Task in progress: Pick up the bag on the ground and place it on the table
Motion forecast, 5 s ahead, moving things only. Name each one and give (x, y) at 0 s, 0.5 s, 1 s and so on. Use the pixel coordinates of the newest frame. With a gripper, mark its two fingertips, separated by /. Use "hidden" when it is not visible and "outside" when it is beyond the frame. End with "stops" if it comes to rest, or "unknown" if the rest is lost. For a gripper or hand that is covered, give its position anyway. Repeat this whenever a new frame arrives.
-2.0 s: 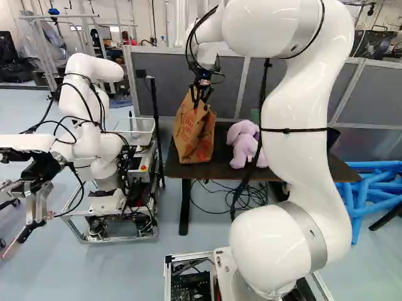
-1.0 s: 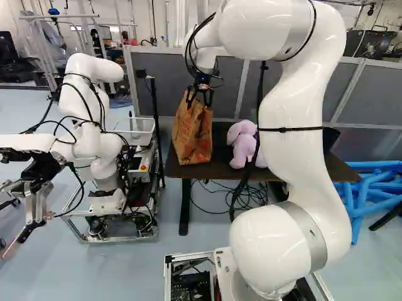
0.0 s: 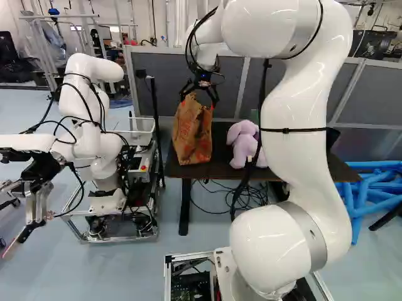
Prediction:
brown paper bag: (192, 131) (192, 131) (192, 131) (192, 131) (192, 131) (192, 130) (191, 127) (190, 123) (189, 118) (187, 114) (187, 111)
robot's right gripper: (185, 108)/(209, 113) (185, 104)/(211, 108) (186, 100)/(213, 104) (187, 96)/(216, 101) stops

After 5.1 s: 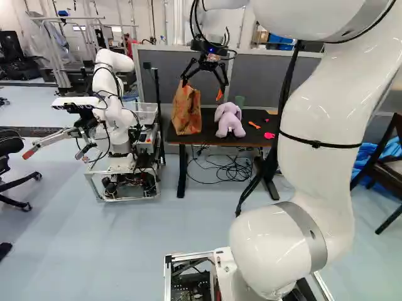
robot's right gripper: (187, 96)/(216, 101) (187, 96)/(216, 101) (187, 96)/(216, 101) (188, 98)/(216, 103) (189, 102)/(217, 107) (191, 107)/(218, 111) (194, 112)/(220, 116) (198, 118)/(223, 121) (201, 124)/(226, 125) (204, 128)/(230, 129) (206, 131)/(232, 131)

